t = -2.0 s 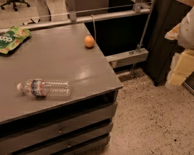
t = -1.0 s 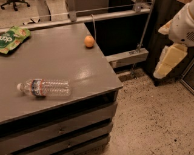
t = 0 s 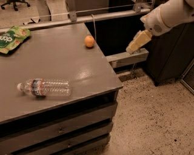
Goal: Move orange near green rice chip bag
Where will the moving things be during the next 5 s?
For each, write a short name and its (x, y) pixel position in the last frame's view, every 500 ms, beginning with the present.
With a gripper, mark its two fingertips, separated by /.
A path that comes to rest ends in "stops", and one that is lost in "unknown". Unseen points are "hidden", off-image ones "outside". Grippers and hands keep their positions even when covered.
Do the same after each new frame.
orange: (89, 41) (89, 41) (89, 41) (89, 41) (89, 41) (89, 41) (89, 41) (89, 42) (90, 39) (89, 35) (83, 32)
robot gripper: (129, 52)/(128, 49) (115, 47)/(114, 44) (101, 42)/(101, 39) (95, 44)/(96, 40) (89, 46)/(90, 41) (85, 47)/(86, 41) (82, 45)/(85, 39) (83, 44)/(85, 39) (84, 40)/(85, 37) (84, 36)/(85, 33) (77, 33)/(79, 29)

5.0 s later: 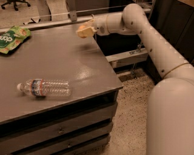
orange: (83, 32) (66, 27) (51, 26) (44, 28) (38, 31) (34, 33) (31, 35) (28, 36) (26, 38) (24, 40) (24, 41)
robot gripper: (77, 33)/(79, 29) (60, 28)/(62, 25) (45, 28)/(47, 24) (37, 30)/(39, 27) (31, 33)/(34, 29) (27, 36)/(29, 32) (23, 38)/(26, 33) (20, 39)/(23, 34) (18, 41)/(21, 36) (16, 42)/(19, 38) (14, 45)/(18, 38)

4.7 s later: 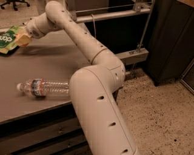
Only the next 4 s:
orange: (23, 41) (24, 41) (25, 41) (27, 41) (33, 41) (36, 41) (35, 40) stops
robot gripper: (15, 43)/(18, 38) (14, 46)/(18, 38) (13, 49)/(17, 37) (14, 51)/(18, 36) (20, 49)/(24, 36) (27, 47)/(31, 35) (36, 45)/(40, 34) (46, 44)/(49, 33) (58, 42)/(60, 31)

